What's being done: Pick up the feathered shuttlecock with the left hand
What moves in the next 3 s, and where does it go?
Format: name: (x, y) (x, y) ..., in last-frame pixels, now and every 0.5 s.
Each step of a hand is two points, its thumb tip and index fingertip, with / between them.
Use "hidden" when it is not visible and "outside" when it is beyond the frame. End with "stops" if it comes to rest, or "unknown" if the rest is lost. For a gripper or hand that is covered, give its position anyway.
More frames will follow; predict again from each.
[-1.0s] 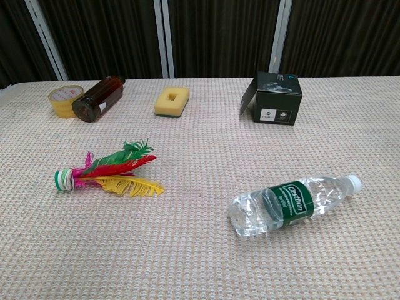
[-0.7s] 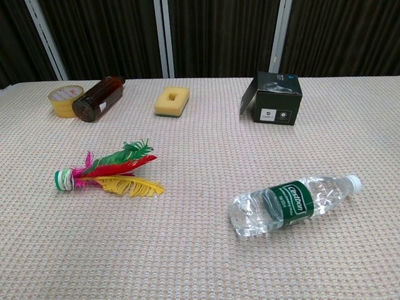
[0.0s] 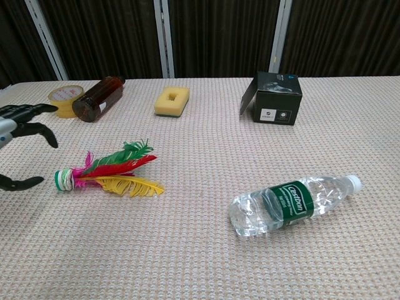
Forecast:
feathered shuttlecock: (109, 172) (109, 172) (109, 172) (102, 171) (67, 162) (28, 154) (29, 154)
left robot hand: (42, 179)/(56, 147) (114, 181)/(123, 163) (129, 180)/(136, 160) (123, 173)/(125, 158) (111, 166)/(113, 141) outside outside

